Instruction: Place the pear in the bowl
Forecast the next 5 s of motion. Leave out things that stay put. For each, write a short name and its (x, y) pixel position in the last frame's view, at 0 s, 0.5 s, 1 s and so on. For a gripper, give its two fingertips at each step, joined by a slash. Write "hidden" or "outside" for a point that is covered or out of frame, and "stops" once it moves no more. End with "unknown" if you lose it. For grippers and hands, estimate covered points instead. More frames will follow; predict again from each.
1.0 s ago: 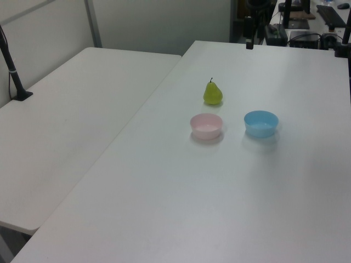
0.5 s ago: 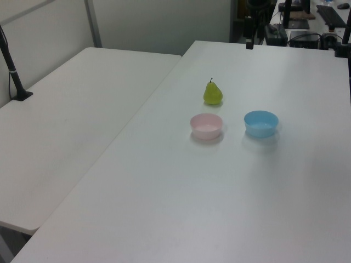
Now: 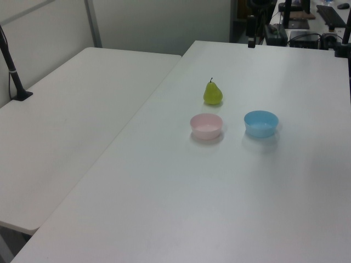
green pear: (213, 94) (213, 94) (213, 94) (213, 94) (213, 94) (213, 94) (212, 94) (216, 85) (214, 90) (209, 104) (206, 118)
gripper: (259, 37)/(252, 47) (254, 35)/(247, 45) (241, 49)/(234, 59) (229, 70)/(222, 80) (220, 81)/(213, 92) (216, 89)/(209, 99) (214, 91)/(209, 99) (217, 83)/(212, 91) (214, 88)/(210, 97) (209, 102)/(204, 111) (206, 116)/(202, 125)

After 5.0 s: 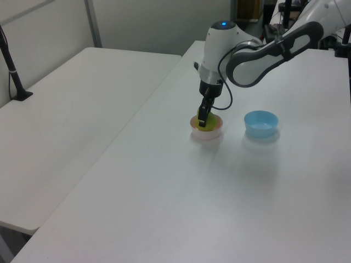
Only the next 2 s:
gripper: (206, 117)/(202, 126) (204, 117)/(199, 128) (208, 107)/(201, 121) (239, 59)/(231, 71) (264, 39)/(256, 50)

